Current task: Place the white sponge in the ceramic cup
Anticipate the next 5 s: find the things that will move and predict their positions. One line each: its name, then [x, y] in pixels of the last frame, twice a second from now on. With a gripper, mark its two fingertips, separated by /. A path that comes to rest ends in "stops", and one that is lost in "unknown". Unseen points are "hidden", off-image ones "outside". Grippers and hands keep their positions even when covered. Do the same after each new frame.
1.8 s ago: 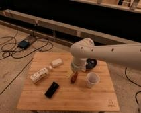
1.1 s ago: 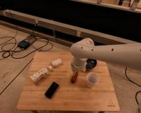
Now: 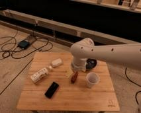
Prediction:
robot's right gripper: [69, 79]/[83, 71] [69, 79]/[83, 71] [69, 79]/[83, 71] [69, 79]/[83, 71] [69, 79]/[83, 71] [69, 78]/[82, 71] [63, 73]/[75, 65] [57, 68]/[68, 60] [52, 66]/[63, 59] [50, 65]/[61, 59] [49, 65]/[60, 60]

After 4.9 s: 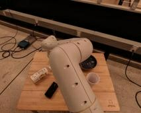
white sponge: hidden hidden hidden hidden hidden hidden [67, 56] [73, 59] [79, 62] [85, 65] [89, 68]
robot's right gripper: [49, 65]/[60, 60] [50, 66]/[61, 61] [53, 65]/[59, 62] [57, 63]/[58, 63] [59, 62]/[60, 62] [63, 60]/[64, 60] [66, 58]/[67, 57] [69, 59]/[70, 59] [76, 61]/[76, 61] [83, 65]/[84, 64] [88, 69]/[89, 69]

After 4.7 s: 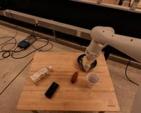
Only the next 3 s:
white sponge: [88, 66] [90, 70] [92, 73] [93, 75] [94, 76] stops
robot's right gripper: [85, 66]/[86, 66] [89, 71]/[90, 70] [90, 73]/[91, 73] [92, 75]/[93, 74] [92, 76]/[95, 76] [88, 77]/[99, 75] [87, 76]/[99, 74]

